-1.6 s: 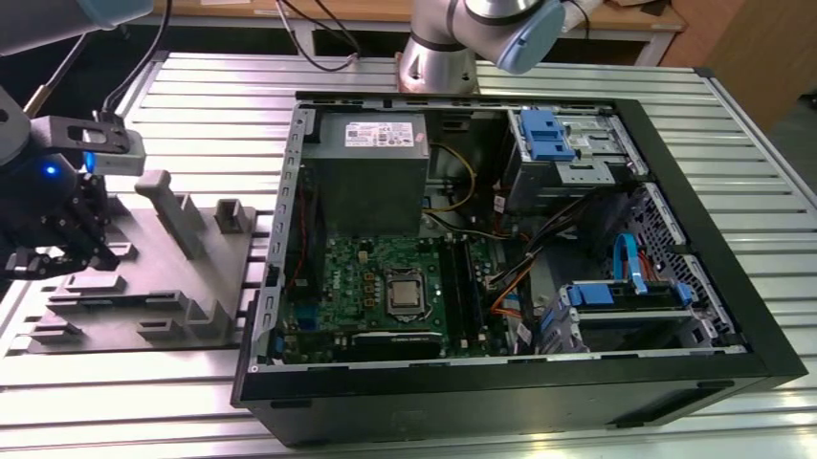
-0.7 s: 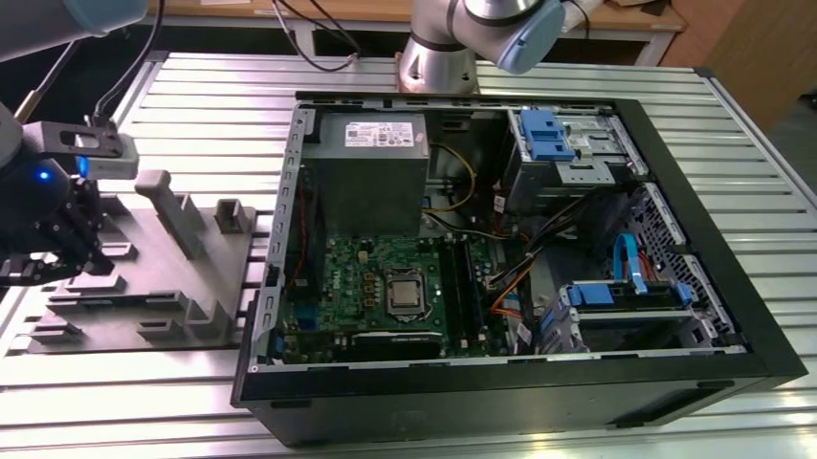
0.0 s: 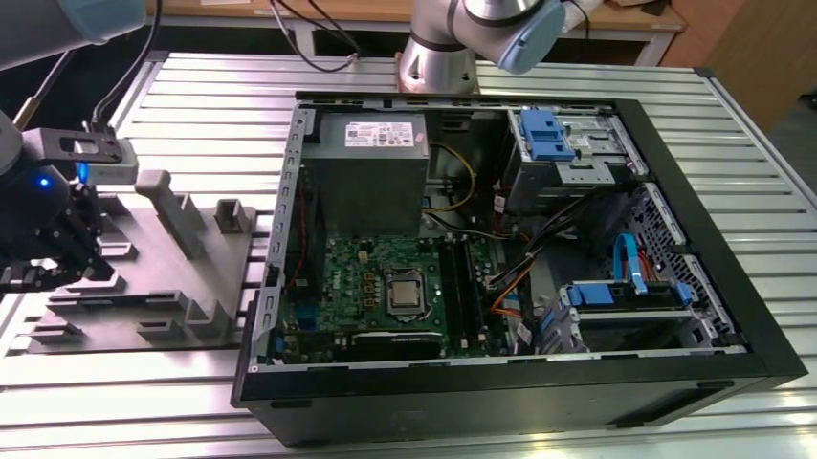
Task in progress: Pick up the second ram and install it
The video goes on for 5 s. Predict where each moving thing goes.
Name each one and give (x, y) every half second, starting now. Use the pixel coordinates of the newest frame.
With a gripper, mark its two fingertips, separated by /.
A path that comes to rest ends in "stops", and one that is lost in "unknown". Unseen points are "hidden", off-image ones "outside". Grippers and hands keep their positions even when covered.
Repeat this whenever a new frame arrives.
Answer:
gripper: (109, 282)/(109, 282) (108, 286)/(108, 286) (108, 288)/(108, 288) (110, 290)/(109, 290) (109, 293)/(109, 293) (109, 296)/(109, 296) (109, 298)/(109, 298) (109, 298)/(109, 298) (111, 294)/(108, 302) (113, 287)/(105, 309) (116, 290)/(108, 312)

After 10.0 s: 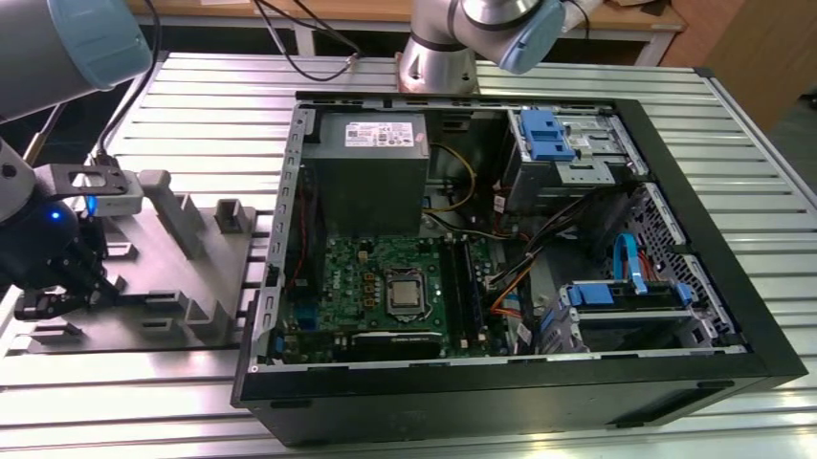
RAM stick: (116, 302) (116, 302) (116, 302) (116, 302) (116, 302) (116, 302) (115, 301) (115, 301) (114, 300) (108, 296) (101, 290)
gripper: (115, 302)/(114, 304) (115, 302)/(114, 304) (114, 302)/(114, 303) (114, 302)/(114, 303) (114, 302)/(114, 303) (114, 302)/(113, 303) (114, 302)/(113, 303) (114, 302)/(113, 303) (113, 301)/(113, 302) (109, 298)/(109, 299) (101, 291)/(101, 292)

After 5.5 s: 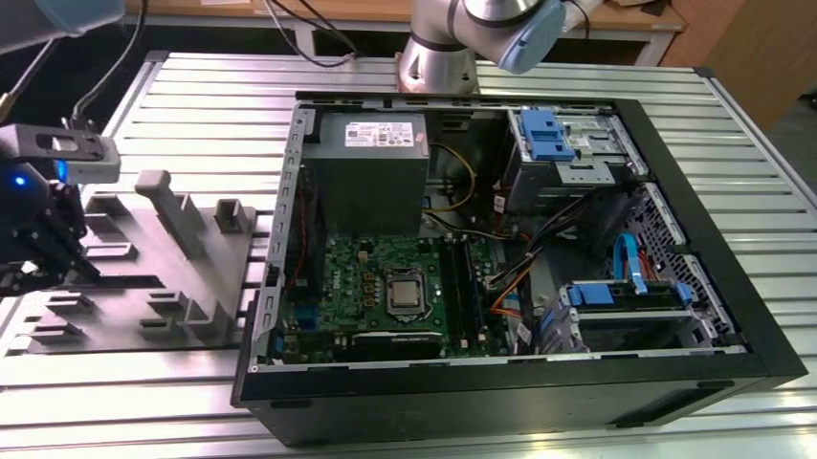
RAM stick: (93, 283) (80, 270) (67, 256) (54, 243) (41, 230) (29, 218) (19, 206) (8, 194) (1, 183) (0, 176) (0, 176)
gripper: (92, 283)/(92, 284) (73, 265)/(72, 267) (59, 253)/(58, 254) (45, 240)/(44, 242) (34, 231)/(33, 232) (25, 222)/(24, 223) (13, 210)/(13, 212) outside outside outside outside

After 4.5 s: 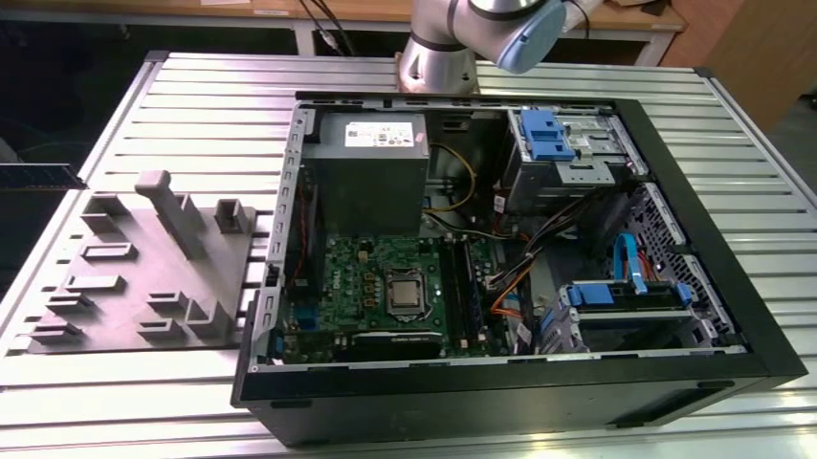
RAM stick: (0, 176) (0, 176) (6, 176) (30, 176) (60, 176) (90, 176) (120, 176) (150, 176) (180, 176) (211, 176) (238, 176)
gripper: outside outside outside (26, 180)/(25, 181) (56, 180)/(56, 181) (86, 179)/(86, 181) (116, 179)/(115, 180) (145, 179)/(145, 180) (174, 179)/(174, 180) (203, 178)/(203, 180) (232, 178)/(232, 179)

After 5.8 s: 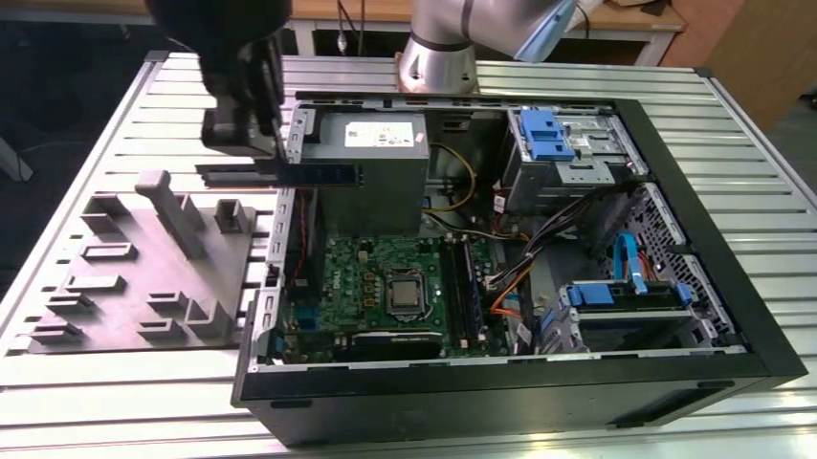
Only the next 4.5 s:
RAM stick: (278, 175) (304, 175) (331, 175) (357, 175) (386, 175) (412, 175) (426, 175) (433, 175) (433, 180) (433, 185)
gripper: (276, 178)/(276, 179) (299, 178)/(299, 179) (327, 177)/(327, 179) (354, 177)/(354, 178) (380, 177)/(380, 178) (406, 177)/(406, 178) (427, 177)/(427, 178) (429, 177)/(429, 178) (428, 181)/(428, 182) (427, 188)/(427, 189)

